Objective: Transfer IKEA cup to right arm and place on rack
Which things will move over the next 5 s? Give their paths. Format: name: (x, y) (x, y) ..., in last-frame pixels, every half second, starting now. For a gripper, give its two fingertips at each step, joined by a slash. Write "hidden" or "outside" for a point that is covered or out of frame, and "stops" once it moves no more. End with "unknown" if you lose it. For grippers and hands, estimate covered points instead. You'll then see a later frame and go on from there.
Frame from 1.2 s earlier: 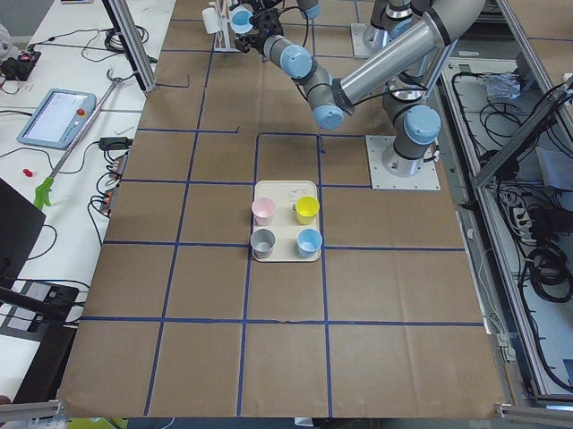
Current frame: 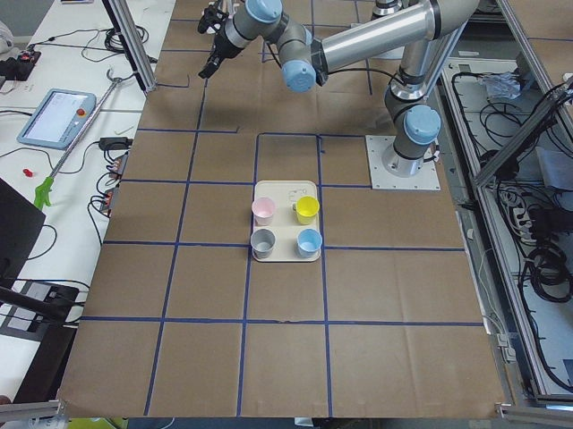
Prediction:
robot's left gripper: (202, 76)/(213, 58) (236, 79)/(241, 61) (265, 74)/(267, 57) (268, 72)/(270, 54) (272, 75)/(274, 57) stops

